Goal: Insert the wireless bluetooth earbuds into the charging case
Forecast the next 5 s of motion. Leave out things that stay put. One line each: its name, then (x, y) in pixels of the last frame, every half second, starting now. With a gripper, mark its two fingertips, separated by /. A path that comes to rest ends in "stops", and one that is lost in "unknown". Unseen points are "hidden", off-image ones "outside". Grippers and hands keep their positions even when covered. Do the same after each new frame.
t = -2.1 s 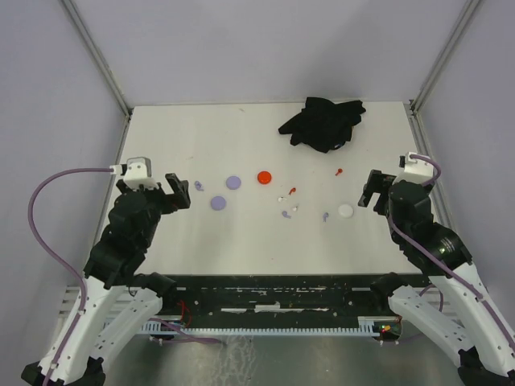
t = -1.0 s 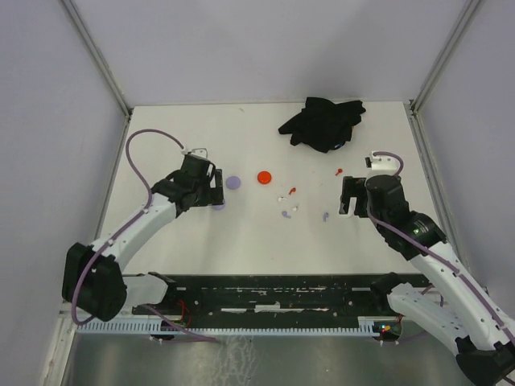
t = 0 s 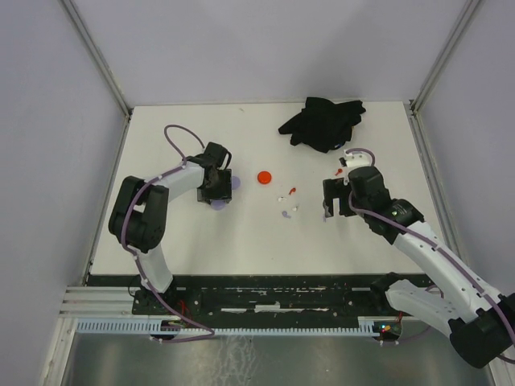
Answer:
purple charging case: (218, 203) (227, 200) (239, 196) (249, 191) (253, 188) (253, 187) (258, 180) (260, 179) (257, 186) stops
robot's left gripper: (211, 203)/(228, 201) (222, 203)/(234, 198) (237, 200)/(244, 189) (250, 195)/(253, 182) (252, 193)/(254, 179) (252, 195)/(255, 174) (242, 185)/(257, 177) (249, 172)/(261, 191) (250, 176)/(254, 193) (255, 185)/(254, 197) (255, 189)/(255, 191)
robot's right gripper: (324, 203)/(351, 198) (303, 201)/(328, 193) (270, 200)/(292, 192) (254, 195)/(274, 190) (250, 193)/(264, 190) (251, 195)/(254, 193) (268, 182)/(271, 180) (263, 184)/(264, 181) (263, 193)/(264, 190) (260, 194)/(260, 191) (259, 193)/(259, 190)

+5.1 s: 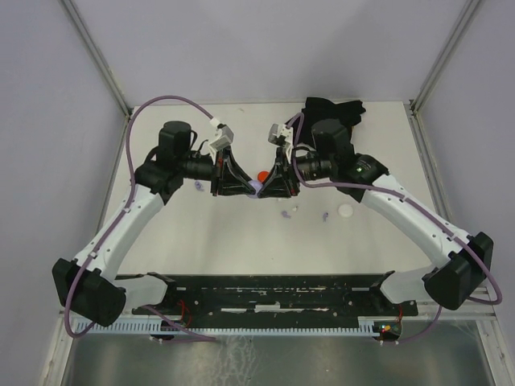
purple charging case: (254, 189) (253, 180) (254, 173) (255, 172) (257, 171) (257, 172) (258, 173) (258, 176) (262, 182) (272, 186) (273, 187)
robot's left gripper: (255, 187)/(255, 190) (252, 177)/(253, 180) (254, 169)/(255, 173) (256, 168)/(256, 172) (258, 169)/(258, 173) (257, 168)/(258, 174) (254, 163)/(258, 176) (252, 157)/(257, 170) (239, 152)/(252, 163) (193, 171)/(214, 166) (180, 186)/(193, 181)
robot's right gripper: (259, 192)/(259, 189) (265, 190)/(267, 178) (258, 185)/(259, 172) (256, 184)/(256, 173) (255, 182)/(255, 172) (254, 182)/(254, 176) (255, 183)/(255, 177) (258, 189)/(257, 183) (260, 191)/(261, 185) (273, 196)/(274, 190) (273, 196)/(274, 190)

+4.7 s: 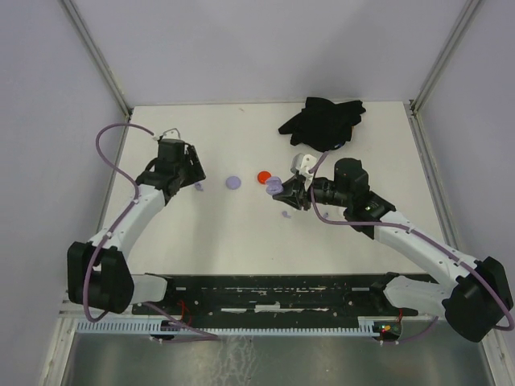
purple earbud: (200, 187) (200, 187) (200, 187) (200, 190) (205, 196) (211, 199) (219, 204) (218, 209) (218, 207) stops
robot's left gripper: (183, 178)/(201, 172) (184, 188)/(194, 184) (191, 185)/(197, 182) (196, 187)/(199, 186) (203, 193)/(206, 192) (208, 196)/(212, 196) (220, 202)/(225, 203) (213, 207)/(221, 208) (211, 208)/(222, 209) (217, 203)/(225, 204) (217, 207)/(224, 207)

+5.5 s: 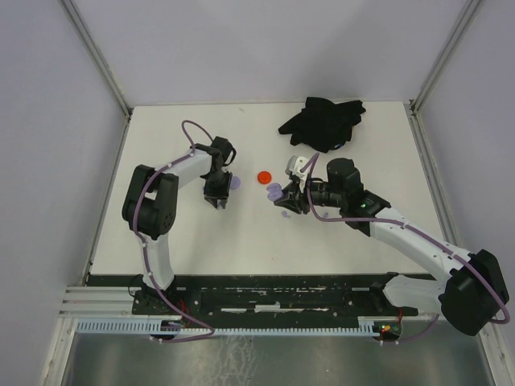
purple charging case: (274, 191) (271, 189) (268, 186) (263, 173) (259, 162) stops
purple earbud: (220, 205) hidden hidden hidden (250, 161) (253, 161) (256, 162) (259, 162) (261, 163) hidden hidden
robot's left gripper: (217, 206)/(223, 207) (220, 205)/(223, 205) (230, 180)/(233, 180) (234, 155)/(237, 157) (248, 156)/(250, 159) (253, 163)/(254, 167) (254, 160)/(256, 164) (259, 159)/(260, 163) stops
robot's right gripper: (275, 201)/(277, 196) (275, 204)/(277, 198) (268, 197)/(270, 191) (259, 178)/(261, 172) (255, 171)/(257, 165) stops

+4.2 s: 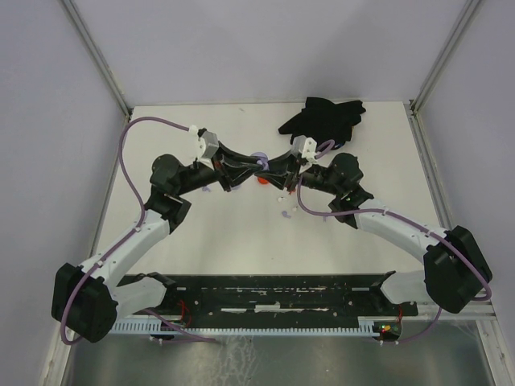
purple charging case: (260, 162) (260, 162) (259, 163) (259, 161) (258, 159) (258, 155) (266, 161) (276, 172) (287, 183) (291, 187) (292, 187)
robot's left gripper: (260, 161)/(262, 164) (259, 161)/(261, 164) (258, 161)/(260, 163) (255, 161)/(257, 163) (251, 159)/(254, 160) (251, 161)/(253, 161) (248, 161)/(250, 162) (243, 184)/(245, 185) (239, 209)/(241, 210) (233, 206)/(243, 213) (220, 204)/(232, 212)
robot's right gripper: (255, 172)/(257, 166) (255, 173)/(257, 167) (255, 174)/(257, 168) (255, 173)/(257, 168) (254, 170)/(257, 165) (254, 165)/(257, 159) (255, 166)/(258, 160) (271, 181)/(274, 176) (286, 195)/(289, 190) stops

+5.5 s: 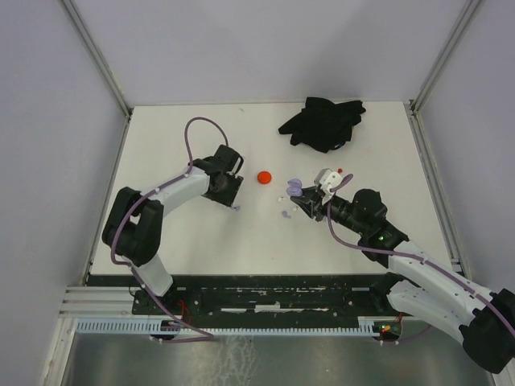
purple charging case: (295, 187) (295, 188) (295, 190) (294, 190) (293, 190) (293, 190) (292, 190) (282, 181) (273, 171) (266, 162) (267, 162)
purple earbud: (236, 208) (236, 208) (236, 208) (236, 208) (236, 209) (236, 209) (236, 209) (238, 179) (244, 160) (256, 159) (266, 161)
robot's left gripper: (214, 199)/(228, 205) (232, 201)/(244, 208) (235, 205)/(245, 211) (231, 209)/(241, 214) (233, 206)/(241, 209) (234, 207)/(240, 209) (236, 206)/(239, 207) (238, 171)/(241, 172) (238, 147)/(241, 147) (252, 150)/(255, 152) (262, 155)/(265, 156)
robot's right gripper: (291, 196)/(295, 191) (291, 197)/(295, 192) (292, 199)/(295, 194) (291, 199)/(294, 195) (291, 199)/(294, 194) (290, 199)/(293, 195) (289, 199)/(293, 194) (280, 192)/(283, 186) (266, 178)/(269, 172) (262, 172)/(264, 166) (263, 170)/(265, 165)

